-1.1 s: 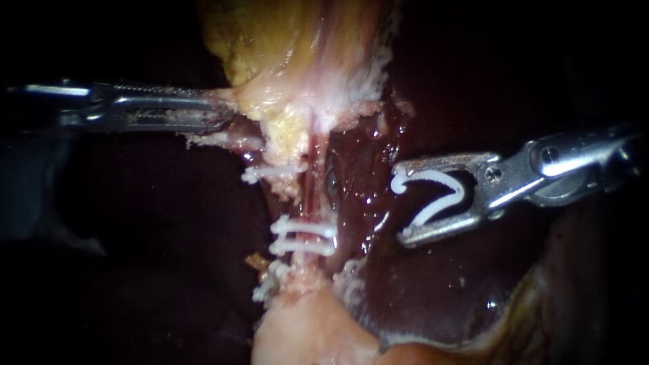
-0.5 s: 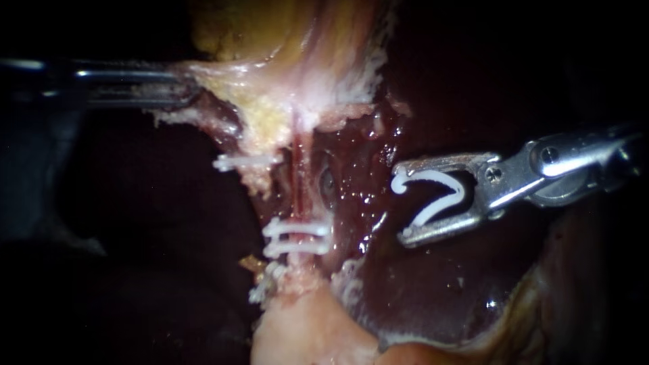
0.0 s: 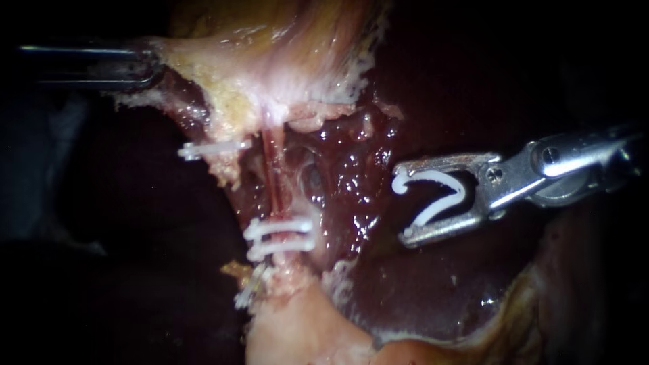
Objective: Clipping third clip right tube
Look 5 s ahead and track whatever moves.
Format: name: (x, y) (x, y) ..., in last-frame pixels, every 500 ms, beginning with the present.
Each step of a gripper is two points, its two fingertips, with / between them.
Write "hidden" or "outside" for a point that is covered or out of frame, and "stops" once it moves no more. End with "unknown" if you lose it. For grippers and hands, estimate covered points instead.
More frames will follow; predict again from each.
white surgical clip: (432, 195) (413, 191) (369, 184) (333, 175) (305, 174) (284, 173) (277, 178) (276, 186) (274, 185) (269, 185) (262, 185)
right gripper: (396, 169)/(402, 241) (377, 165)/(377, 236) (336, 162)/(332, 228) (303, 155)/(293, 216) (275, 154)/(266, 213) (254, 153)/(245, 210) (247, 157)/(237, 215) (242, 164)/(234, 225) (236, 163)/(231, 222) (229, 164)/(226, 220) (221, 168)/(219, 218)

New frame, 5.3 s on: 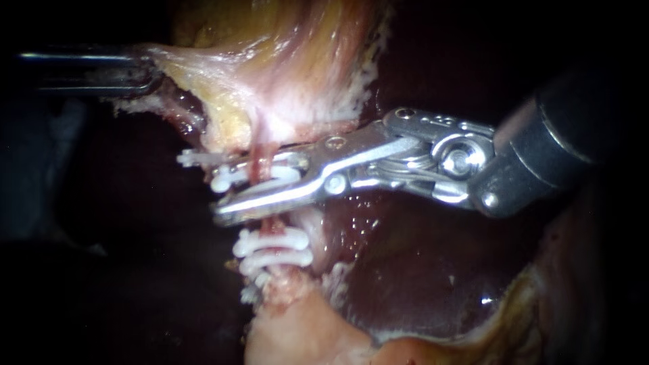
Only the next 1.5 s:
right gripper: (216, 170)/(215, 217) (210, 181)/(211, 214) (208, 187)/(209, 207) (209, 187)/(211, 207)

